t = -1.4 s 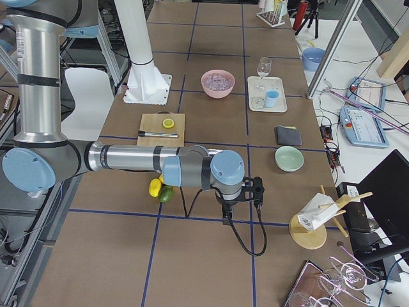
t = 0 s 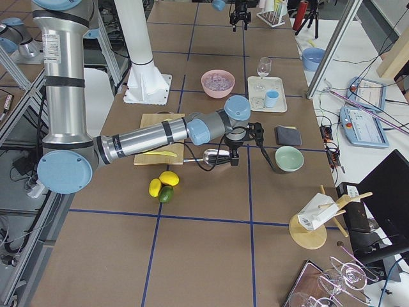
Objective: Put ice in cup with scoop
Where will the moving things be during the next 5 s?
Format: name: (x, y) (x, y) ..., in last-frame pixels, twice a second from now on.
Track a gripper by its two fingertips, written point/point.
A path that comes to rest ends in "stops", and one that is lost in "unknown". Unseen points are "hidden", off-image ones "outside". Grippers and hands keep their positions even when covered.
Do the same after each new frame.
metal scoop: (212, 157) (212, 157) (212, 157) (212, 157) (212, 157) (213, 155) (215, 149) (218, 142) (226, 124) (231, 109) (232, 98)
robot's left gripper: (245, 32)/(234, 33) (244, 37)/(232, 38) (235, 47)/(222, 47) (234, 49)/(222, 48) (235, 50)/(222, 49) (235, 50)/(222, 49) (234, 51)/(222, 50) stops
robot's right gripper: (231, 144)/(232, 162) (218, 140)/(218, 157) (202, 143)/(203, 159) (196, 149)/(198, 163) (196, 152)/(197, 165) (196, 156)/(197, 163) (196, 157)/(196, 160) (202, 144)/(202, 147) (213, 121)/(214, 124) (216, 117)/(218, 119) (220, 103)/(224, 104)

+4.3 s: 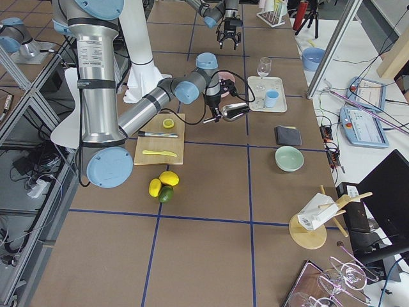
metal scoop: (230, 113) (232, 102) (230, 93) (220, 91) (211, 88) (210, 84) (213, 83) (217, 81) stops
robot's left gripper: (234, 51)/(221, 50) (234, 51)/(221, 50) (230, 57)/(217, 56) (227, 64)/(214, 63) (223, 71)/(210, 70) (223, 75)/(210, 74) stops
robot's right gripper: (215, 118)/(217, 121) (218, 109)/(221, 110) (222, 97)/(226, 98) (214, 95)/(218, 95) (203, 92)/(207, 93) (204, 86)/(208, 86) (213, 82)/(217, 82) (215, 81)/(219, 81) (213, 83)/(217, 83) (214, 85)/(217, 85) (215, 86)/(219, 86)

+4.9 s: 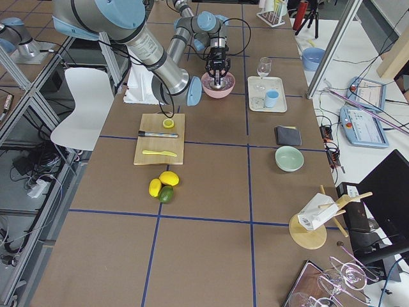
metal scoop: (217, 83) (218, 85) (218, 86) (219, 86) (219, 86) (219, 85) (220, 85) (223, 83) (228, 79) (238, 76) (254, 74)
robot's left gripper: (223, 76)/(210, 75) (223, 76)/(210, 75) (224, 76)/(210, 75) (224, 76)/(210, 75) (224, 76)/(210, 75) (224, 76)/(211, 75) (224, 76)/(211, 75) (224, 76)/(211, 75) (225, 76)/(211, 74) (232, 71)/(218, 71) (246, 53)/(233, 55)
robot's right gripper: (215, 86)/(219, 86) (216, 90)/(219, 89) (216, 93)/(220, 93) (217, 96)/(221, 96) (218, 94)/(221, 94) (217, 93)/(221, 93) (219, 93)/(222, 94) (219, 95)/(223, 95) (224, 91)/(227, 92) (234, 85)/(238, 85) (246, 82)/(250, 84)

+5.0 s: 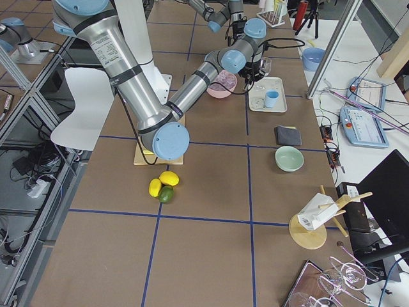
metal scoop: (254, 74) (258, 83) (261, 92) (262, 96) (260, 93) (259, 90) (258, 87) (256, 84) (254, 90) (250, 102) (241, 120)
robot's left gripper: (247, 52)/(234, 54) (253, 28)/(243, 32) (251, 11)/(244, 16) (252, 3)/(246, 9) (253, 2)/(246, 8) (253, 2)/(247, 8) (253, 2)/(247, 8) (253, 2)/(247, 8) (253, 2)/(247, 8) (251, 3)/(245, 8) (241, 4)/(237, 10)
robot's right gripper: (246, 82)/(250, 84) (252, 91)/(256, 93) (251, 102)/(254, 104) (250, 97)/(253, 100) (250, 93)/(253, 95) (248, 89)/(250, 91) (248, 84)/(250, 86) (247, 82)/(249, 84) (246, 82)/(248, 84) (236, 98)/(237, 100) (226, 118)/(227, 121)

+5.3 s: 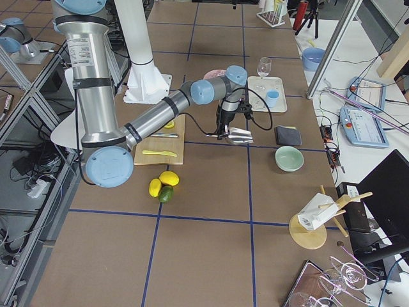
metal scoop: (235, 136) (228, 152) (222, 153) (217, 152) (214, 151) (214, 151) (214, 151) hidden hidden (214, 151) hidden
robot's left gripper: (238, 4)/(234, 10) (236, 5)/(233, 10) (236, 5)/(233, 11) (237, 5)/(233, 11) (237, 5)/(233, 11) (237, 5)/(233, 10) (236, 4)/(233, 10) outside/(233, 5) outside/(231, 0) stops
robot's right gripper: (219, 136)/(219, 139) (211, 153)/(211, 156) (204, 151)/(204, 155) (200, 148)/(200, 151) (200, 146)/(199, 155) (204, 141)/(203, 155) (223, 148)/(223, 164) (230, 172)/(233, 191) (225, 189)/(228, 211) (215, 201)/(216, 225) (213, 191)/(212, 215)

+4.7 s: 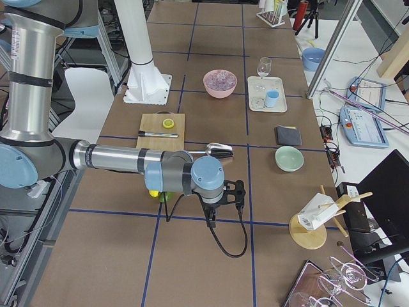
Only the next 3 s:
robot's right gripper: (213, 196)/(213, 220) (216, 191)/(215, 215) (224, 192)/(224, 216) stops

